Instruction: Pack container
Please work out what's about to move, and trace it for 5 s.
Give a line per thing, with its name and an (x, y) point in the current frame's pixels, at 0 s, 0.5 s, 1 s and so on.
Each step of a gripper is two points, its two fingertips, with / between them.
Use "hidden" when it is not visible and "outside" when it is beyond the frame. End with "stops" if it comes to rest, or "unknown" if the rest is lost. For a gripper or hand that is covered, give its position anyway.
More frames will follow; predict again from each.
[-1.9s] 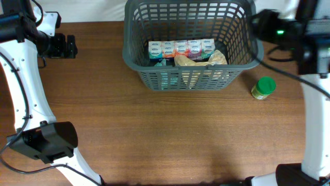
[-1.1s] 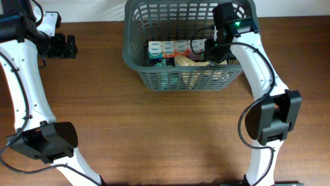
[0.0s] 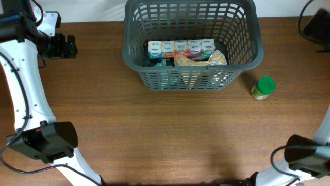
small jar with green lid: (263, 88) (263, 88) (263, 88) (263, 88) (265, 89) (274, 94) (275, 95) (275, 95) (276, 95) (276, 96) (279, 95)
robot's right gripper: (310, 22)/outside (262, 74)/(283, 86) (256, 76)/(274, 89) (253, 81)/(270, 94) (256, 85)/(273, 99) (266, 91)/(281, 108) (267, 89)/(281, 106) (267, 91)/(280, 108) (269, 88)/(283, 105) (268, 92)/(280, 107) (270, 94)/(279, 105)

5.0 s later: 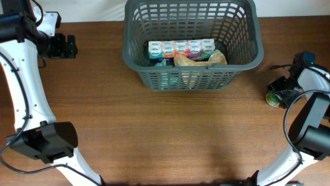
small jar with green lid: (277, 97) (294, 74) hidden hidden (195, 61) (196, 65) stops
robot's right gripper: (270, 94)/(279, 105) (281, 78)/(291, 89) (289, 7)/(308, 17) (199, 27)/(217, 25) (185, 60)/(200, 58) (194, 20)/(224, 17) (225, 14)/(265, 10) (259, 2)/(305, 4) outside (321, 80)/outside (285, 113)/(308, 133)

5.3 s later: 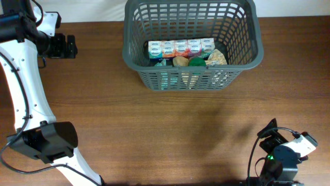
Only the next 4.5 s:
robot's left gripper: (48, 52)/(76, 51) (48, 52)/(76, 51) (48, 52)/(76, 51) (47, 51)/(78, 52) (56, 62)/(93, 68) (79, 104)/(111, 108) (88, 111)/(117, 115) stops
robot's right gripper: (276, 120)/(297, 139) (259, 121)/(279, 136) (257, 121)/(277, 135) stops

